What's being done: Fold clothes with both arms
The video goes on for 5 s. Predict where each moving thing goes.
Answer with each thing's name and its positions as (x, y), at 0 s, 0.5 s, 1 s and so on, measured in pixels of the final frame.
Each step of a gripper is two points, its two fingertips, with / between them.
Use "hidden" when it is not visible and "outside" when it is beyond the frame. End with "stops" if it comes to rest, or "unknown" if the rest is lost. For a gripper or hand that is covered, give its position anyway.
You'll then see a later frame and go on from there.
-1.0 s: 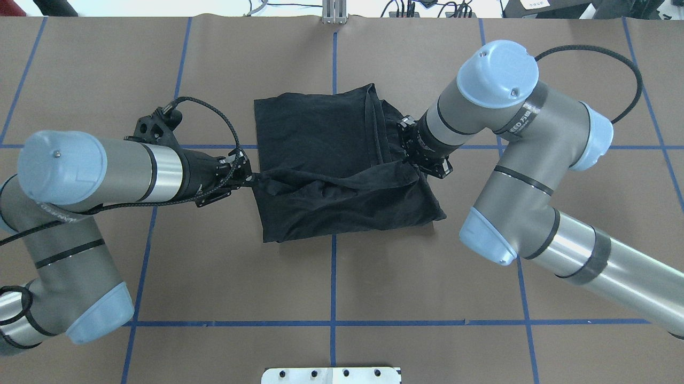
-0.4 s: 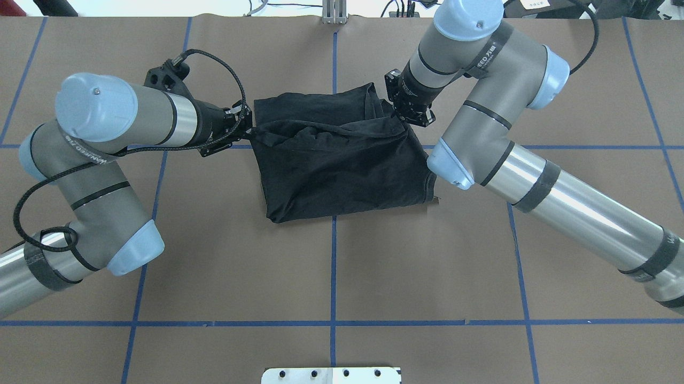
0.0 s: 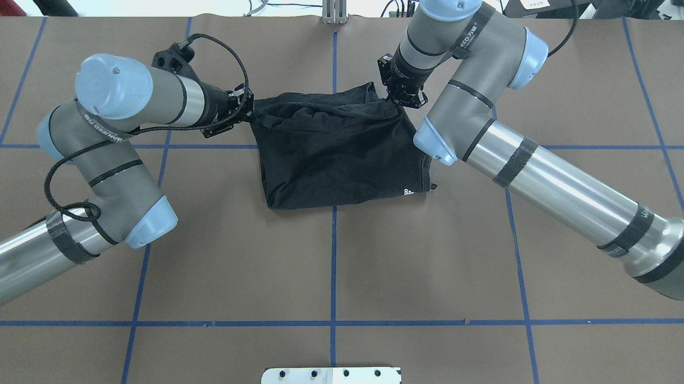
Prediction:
robot's left gripper: (251, 116)/(252, 116) (251, 102)/(251, 102) (230, 73)/(239, 66) (202, 62)/(231, 44) (150, 61)/(185, 56) (36, 62)/(75, 75) outside outside outside outside outside
robot's right gripper: (391, 102)/(391, 103) (386, 92)/(388, 93) (384, 64)/(402, 79) (401, 45)/(431, 65) (468, 46)/(505, 57) (567, 58)/(608, 64) (650, 88)/outside (682, 116)/outside outside outside outside

